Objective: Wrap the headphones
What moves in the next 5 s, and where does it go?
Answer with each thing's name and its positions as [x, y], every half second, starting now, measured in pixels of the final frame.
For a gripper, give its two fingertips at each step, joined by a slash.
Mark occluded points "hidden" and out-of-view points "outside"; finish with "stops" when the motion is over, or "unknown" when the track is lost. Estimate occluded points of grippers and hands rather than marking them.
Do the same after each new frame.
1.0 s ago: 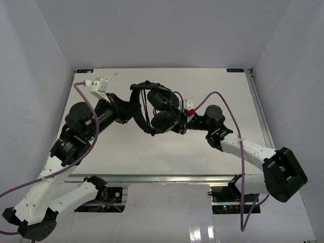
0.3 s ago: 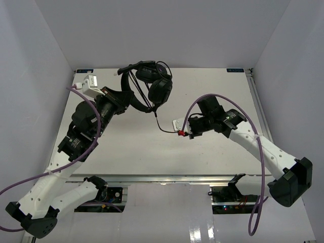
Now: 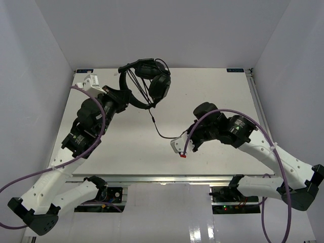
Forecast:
black headphones with cable: [146, 84] [144, 89] [142, 92] [152, 93] [160, 117] [161, 122] [160, 123] [164, 119] [167, 116] [167, 117] [164, 118]
robot's left gripper: [129, 90]/[130, 90] [123, 95]/[124, 94] [121, 97]/[122, 96] [131, 97]/[132, 97] [141, 118]/[142, 118] [144, 122]/[145, 122] [142, 119]/[143, 120] [145, 116]/[146, 116] [149, 114]/[150, 115] [148, 114]/[149, 114] [144, 117]/[145, 117]
robot's right gripper: [183, 135]/[183, 134] [189, 134]/[188, 133] [194, 136]/[193, 135] [187, 137]/[186, 136] [182, 120]/[181, 120] [182, 118]/[181, 117] [180, 124]/[179, 123] [185, 136]/[185, 135] [186, 140]/[185, 139] [189, 142]/[189, 141] [191, 141]/[190, 140]

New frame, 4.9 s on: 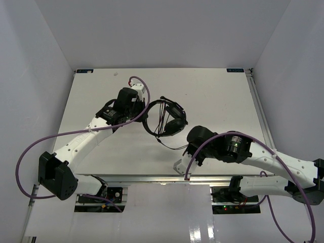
black headphones with cable: [165, 117] [159, 122] [161, 124] [162, 125] [163, 126] [164, 126] [164, 124] [163, 125] [160, 122] [154, 115] [149, 110]
robot's left gripper: [146, 115]/[147, 115] [141, 119]/[142, 120] [142, 122]/[143, 122] [145, 125]/[146, 125] [147, 123]/[148, 124] [147, 125]/[148, 125] [147, 121]/[148, 122] [145, 124]/[146, 124] [146, 125]/[147, 125] [142, 113]/[143, 113] [128, 114]/[140, 114]
robot's right gripper: [191, 142]/[190, 141] [186, 135]/[186, 135] [165, 122]/[164, 121] [165, 105]/[165, 104] [164, 99]/[164, 97] [159, 100]/[160, 99] [167, 100]/[167, 99] [176, 109]/[180, 96] [189, 126]/[194, 108] [196, 148]/[199, 130] [197, 152]/[201, 134]

